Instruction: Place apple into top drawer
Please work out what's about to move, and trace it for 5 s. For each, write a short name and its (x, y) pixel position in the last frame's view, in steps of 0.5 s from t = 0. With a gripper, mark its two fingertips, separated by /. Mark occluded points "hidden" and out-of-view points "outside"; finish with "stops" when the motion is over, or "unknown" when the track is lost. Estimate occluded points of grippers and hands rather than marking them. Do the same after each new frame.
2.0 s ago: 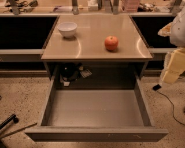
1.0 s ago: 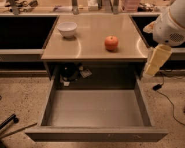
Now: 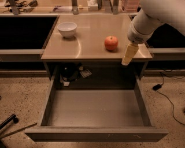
robot gripper with yellow fingers: (124, 64)/(128, 29) (123, 62)/(127, 28) (118, 54)/(121, 25) (111, 51)/(115, 25) (111, 51)/(115, 26) (111, 51)/(116, 28) (111, 51)/(116, 29) (111, 53)/(115, 30) (110, 52)/(114, 32) (110, 50)/(112, 35) (110, 50)/(112, 36)

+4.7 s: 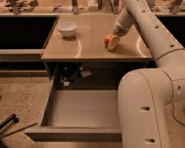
red apple: (111, 41) (111, 42) (117, 37) (119, 38) (112, 56) (109, 65) (106, 75) (102, 83) (98, 90) (97, 94) (96, 98)
robot gripper with yellow fingers: (109, 49)/(112, 36) (110, 50)/(112, 36) (115, 46)/(117, 30) (117, 49)/(118, 30) (110, 68)/(110, 47) (108, 77)/(107, 57) (105, 86)/(105, 66) (101, 94)/(101, 75) (96, 100)/(97, 83) (95, 104)/(96, 87) (94, 108)/(96, 91)

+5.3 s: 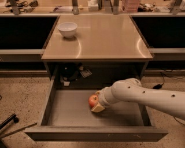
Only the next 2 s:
robot gripper with yellow fingers: (93, 111)/(95, 93) (93, 111)/(95, 94) (93, 111)/(95, 94) (94, 114)/(97, 92) (95, 121)/(100, 86)

